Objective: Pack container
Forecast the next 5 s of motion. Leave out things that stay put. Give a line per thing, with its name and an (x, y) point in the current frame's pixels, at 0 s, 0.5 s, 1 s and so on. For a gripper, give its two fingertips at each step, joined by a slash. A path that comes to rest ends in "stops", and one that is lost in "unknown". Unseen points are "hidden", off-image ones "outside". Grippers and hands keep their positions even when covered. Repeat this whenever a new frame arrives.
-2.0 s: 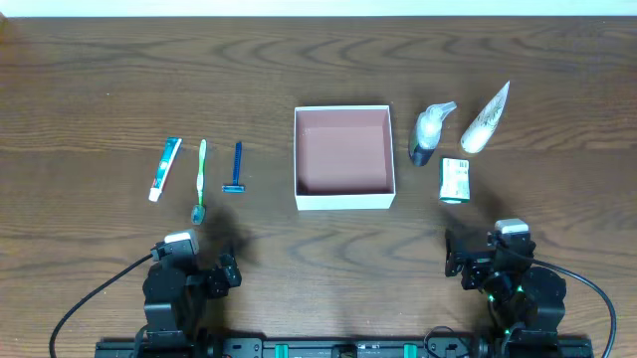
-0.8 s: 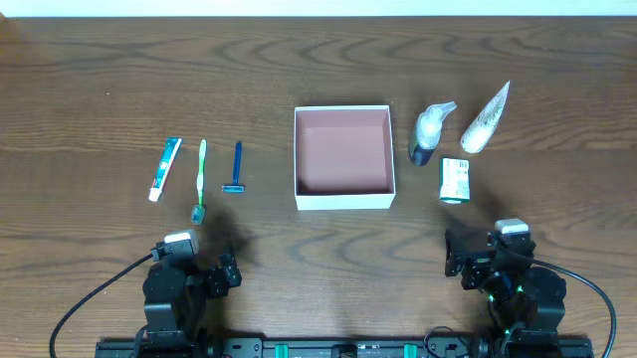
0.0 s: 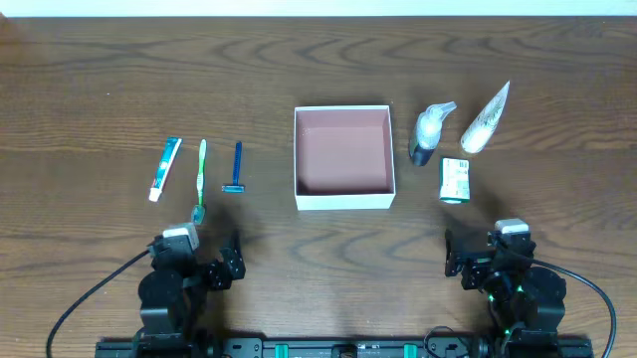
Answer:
blue and white toothpaste tube: (165, 169) (165, 169) (165, 169) (165, 169) (165, 169) (161, 170) (206, 140) (288, 136) (309, 159) (310, 165) (310, 165)
robot's left gripper: (193, 226)/(240, 225) (153, 168)/(212, 162) (130, 148)/(184, 141) (128, 151)/(176, 154) (142, 153)/(179, 157) (156, 155)/(165, 156) (193, 120)/(199, 121) (305, 121)/(310, 123) (313, 142)/(325, 145) (285, 128)/(330, 139) (167, 146)/(221, 146)

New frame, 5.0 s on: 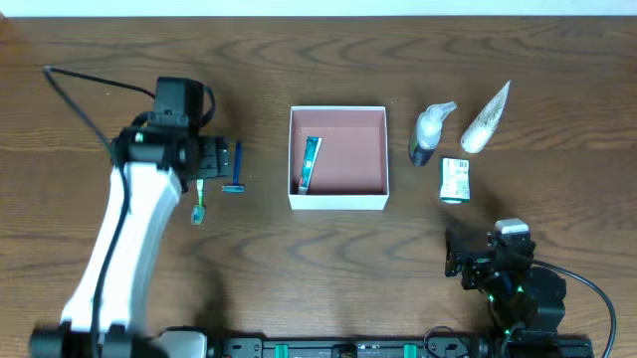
green toothbrush: (200, 182) (200, 182) (200, 182) (203, 189) (263, 138) (294, 146) (325, 153) (325, 159) (330, 161) stops
robot's left gripper: (167, 146)/(221, 146) (185, 164)/(222, 165) (198, 165)/(221, 166) (207, 176)/(209, 176) (270, 124)/(272, 125) (343, 135)/(344, 136) (339, 139)/(341, 140) (328, 142)/(345, 148) (284, 140)/(311, 148) (221, 143)/(248, 145) (228, 161)/(249, 163)

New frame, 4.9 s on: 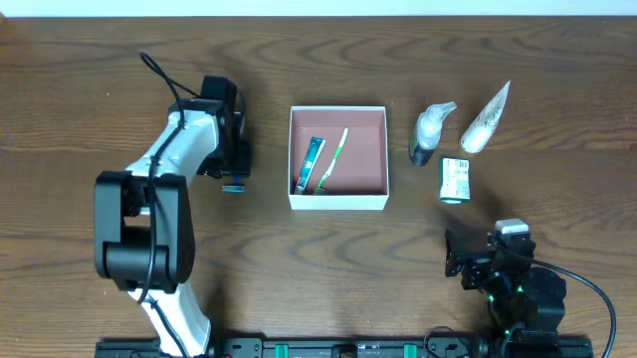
blue razor: (236, 168) (233, 174) (281, 143) (304, 150) (319, 167) stops
robot's left gripper: (226, 157)/(249, 159) (240, 168)/(241, 168) (283, 129)/(284, 129) (319, 144)/(321, 144) (302, 144)/(337, 150) (186, 131)/(243, 125) (141, 150)/(198, 134) stops
robot's right gripper: (448, 232)/(497, 227) (448, 232)/(497, 227) (448, 232)/(497, 227) (448, 232)/(497, 227) (448, 232)/(497, 227) (449, 231)/(497, 226) (436, 226)/(475, 219) (449, 185)/(493, 187) (420, 125)/(469, 131) (416, 114)/(463, 128) (407, 114)/(446, 124)

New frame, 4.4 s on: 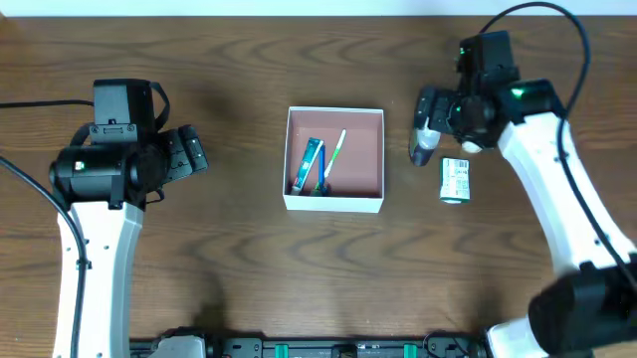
clear pump bottle: (428, 133) (428, 133) (428, 133) (428, 133) (411, 126) (374, 124) (363, 136) (364, 132) stops
white lotion tube with leaf print: (486, 120) (486, 120) (486, 120) (486, 120) (486, 120) (486, 120) (486, 120) (486, 120) (486, 120) (497, 122) (505, 124)
robot's right gripper: (418, 114)/(466, 128) (406, 113)/(446, 124) (419, 117)/(443, 123) (423, 118)/(441, 123) (418, 106)/(438, 109) (358, 120)/(377, 122) (352, 122)/(383, 128) (360, 132)/(412, 141) (427, 151)/(482, 159) (441, 176)/(487, 185) (438, 181)/(467, 187)

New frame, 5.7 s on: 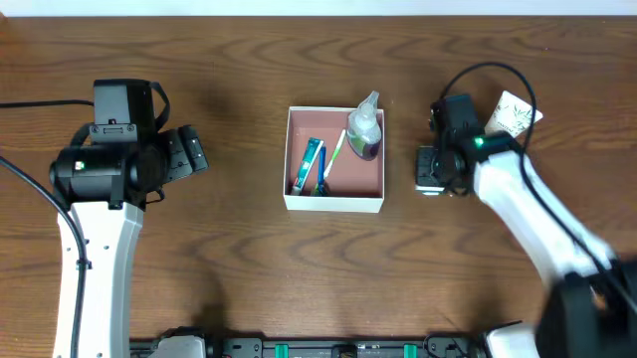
green and white soap pack: (431, 170) (359, 146) (320, 145) (316, 144) stops
white lotion tube with leaf print: (507, 124) (507, 124) (507, 124) (507, 124) (507, 124) (507, 124) (504, 125) (498, 130) (448, 135) (396, 140) (375, 149)
robot's right gripper: (423, 172)/(440, 173) (347, 147)/(366, 141) (311, 149)/(329, 148) (299, 158)/(329, 156) (421, 103)/(479, 107) (485, 89)/(544, 81) (495, 116)/(539, 110) (510, 123)/(510, 123) (477, 126)/(477, 126) (394, 133)/(394, 133) (378, 135)/(378, 135)

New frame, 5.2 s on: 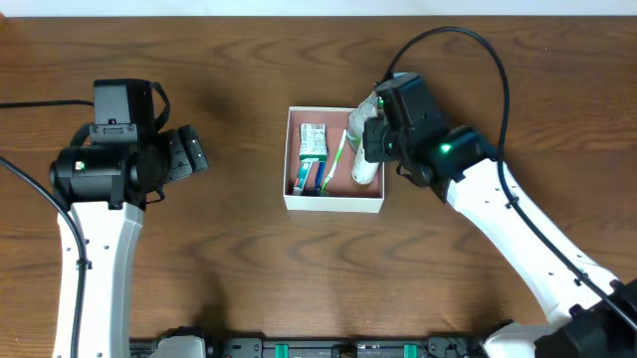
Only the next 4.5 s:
robot's left gripper: (141, 150)/(197, 134) (141, 150)/(197, 134) (141, 150)/(197, 134) (141, 150)/(197, 134) (141, 150)/(197, 134) (141, 150)/(197, 134) (141, 150)/(197, 134) (143, 156)/(200, 141) (144, 200)/(199, 186) (180, 234)/(228, 226)
robot's right gripper: (366, 132)/(385, 131) (382, 134)/(439, 126) (412, 158)/(472, 150) (475, 142)/(541, 148) (508, 200)/(564, 217) (487, 222)/(538, 236) (477, 235)/(526, 249) stops

